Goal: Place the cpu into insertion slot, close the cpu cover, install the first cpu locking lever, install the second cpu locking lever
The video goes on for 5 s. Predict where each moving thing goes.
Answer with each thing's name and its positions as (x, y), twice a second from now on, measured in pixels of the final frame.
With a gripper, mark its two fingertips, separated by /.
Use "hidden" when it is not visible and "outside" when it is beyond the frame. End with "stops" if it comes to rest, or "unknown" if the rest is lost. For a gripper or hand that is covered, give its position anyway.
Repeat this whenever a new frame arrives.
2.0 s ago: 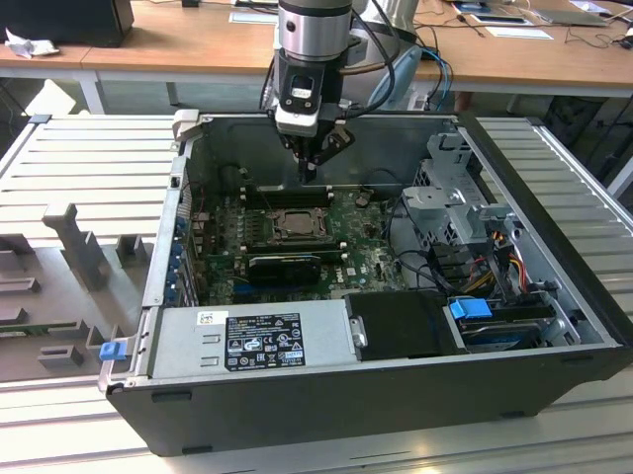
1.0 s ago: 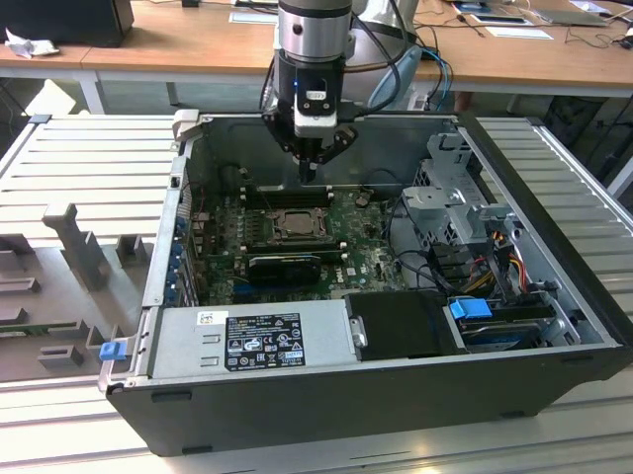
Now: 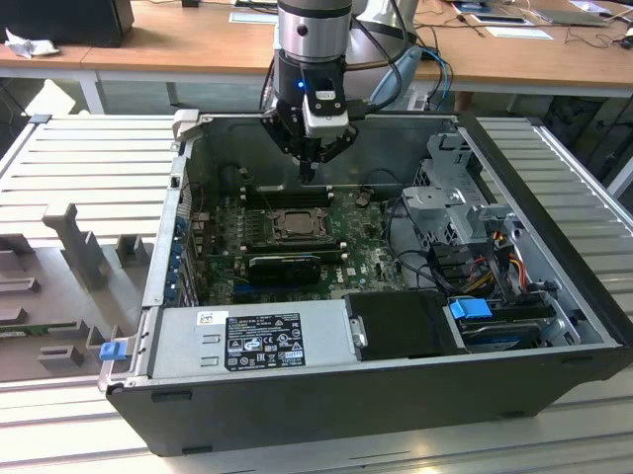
gripper: (307, 182)/(307, 182) (307, 182)/(307, 182) (307, 182)/(306, 182) (307, 181)/(306, 181) (307, 181)/(306, 181) (307, 181)/(306, 181) (307, 181)/(306, 181) (305, 182)/(305, 182) (294, 182)/(293, 182) (284, 184)/(283, 185) (282, 188)/(281, 188)

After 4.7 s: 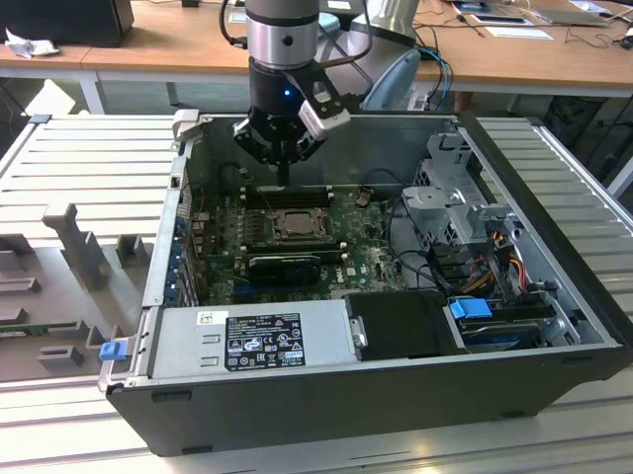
gripper: (283, 185)/(283, 185) (280, 190)/(280, 190) (277, 191)/(277, 192) (277, 192)/(277, 193) stops

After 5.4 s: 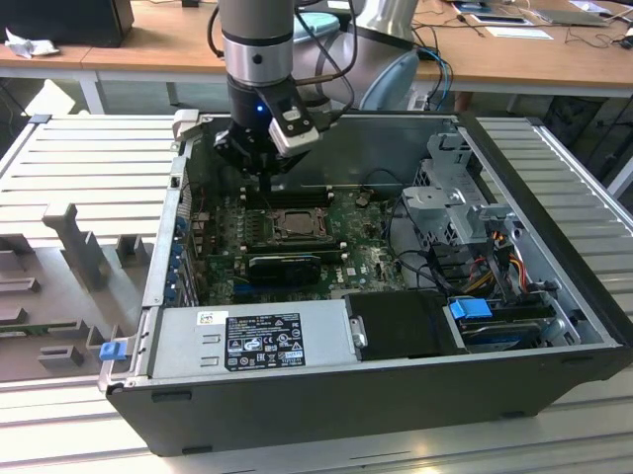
metal CPU locking lever: (266, 201) (266, 201) (266, 201) (266, 201) (266, 201) (266, 201) (266, 201) (268, 201) (270, 200) (273, 199) (288, 201)
gripper: (266, 195)/(265, 195) (257, 196)/(257, 196) (252, 197)/(251, 197) (251, 195)/(250, 195) (248, 192)/(247, 192) (247, 189)/(247, 189) (248, 188)/(247, 188) (254, 188)/(253, 188) (260, 187)/(259, 187) (266, 187)/(266, 187) (273, 187)/(273, 187)

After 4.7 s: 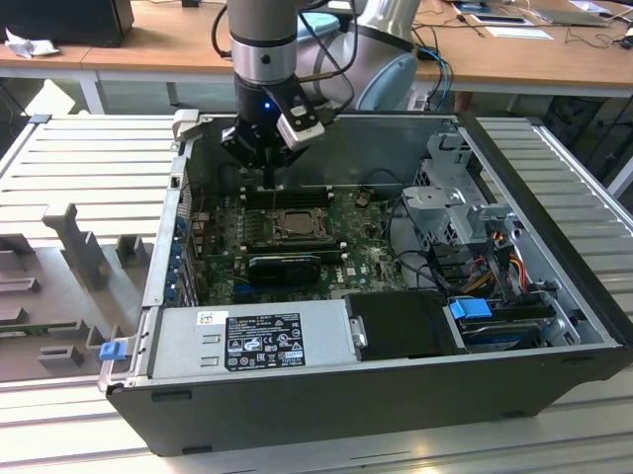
metal CPU locking lever: (275, 199) (293, 201) stops
gripper: (269, 187)/(269, 187) (276, 187)/(275, 187) (279, 188)/(278, 188) (279, 188)/(279, 188) (280, 187)/(279, 187) (280, 188)/(279, 188) (280, 188)/(280, 188) (281, 189)/(280, 189) (282, 190)/(282, 190) (286, 193)/(285, 193) (289, 194)/(289, 194)

